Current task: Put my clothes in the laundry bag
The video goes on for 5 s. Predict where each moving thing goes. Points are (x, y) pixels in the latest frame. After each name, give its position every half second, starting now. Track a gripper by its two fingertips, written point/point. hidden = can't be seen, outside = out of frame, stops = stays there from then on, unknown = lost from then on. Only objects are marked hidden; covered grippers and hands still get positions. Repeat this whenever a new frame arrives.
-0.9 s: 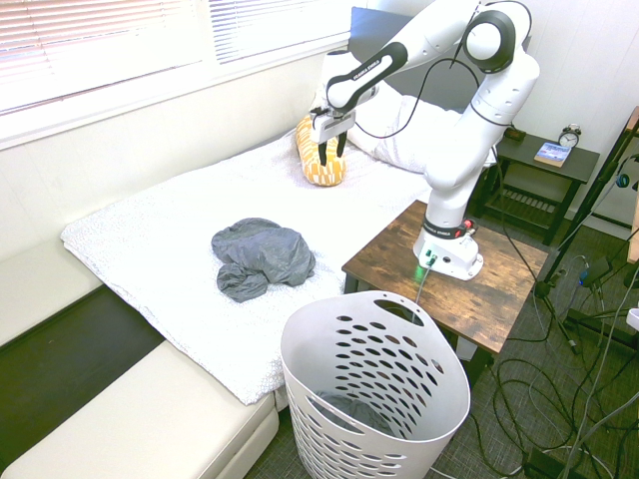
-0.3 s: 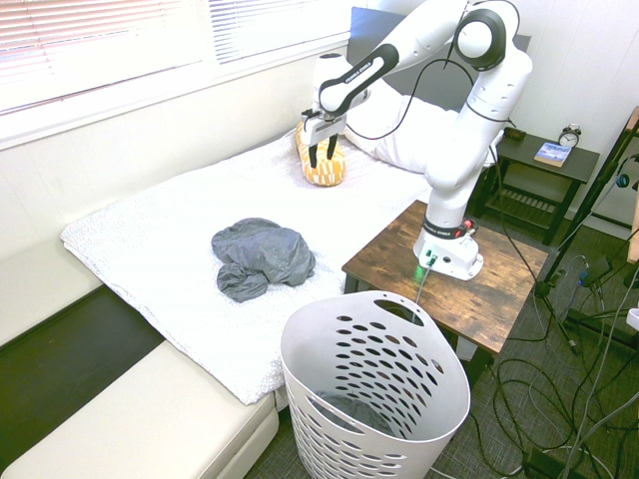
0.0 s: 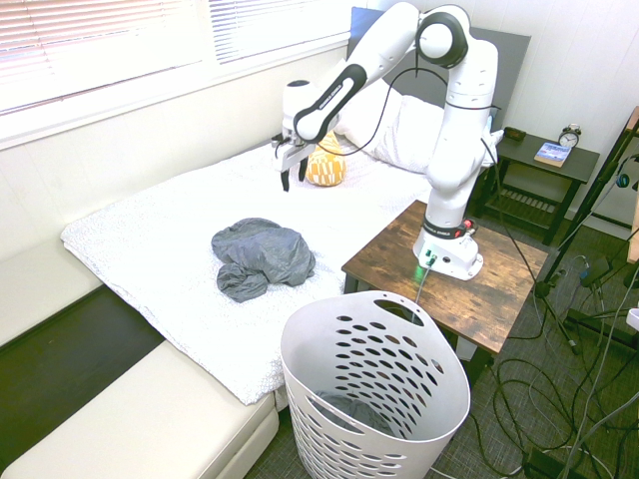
gray garment: (262, 257) (262, 257) (263, 257) (263, 258) (264, 259) (266, 260) (265, 257) (261, 251) (258, 245) (313, 274) (365, 329)
robot gripper: (287, 191)/(302, 181) (264, 242)/(277, 232) (278, 262)/(289, 251) (281, 264)/(289, 256) (285, 266)/(289, 261) (290, 266)/(292, 262) (285, 253)/(288, 249) (272, 229)/(274, 224) (258, 204)/(261, 199) (325, 231)/(327, 225) (388, 293)/(388, 285)

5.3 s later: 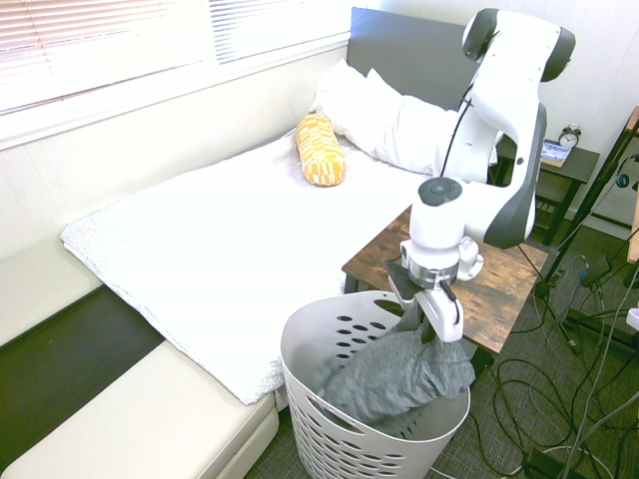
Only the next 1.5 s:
gray garment: (396, 373) (383, 390) (370, 407) (361, 418)
robot gripper: (425, 344)/(423, 334) (376, 317)/(377, 304) (326, 290)/(330, 273) (293, 272)/(299, 252)

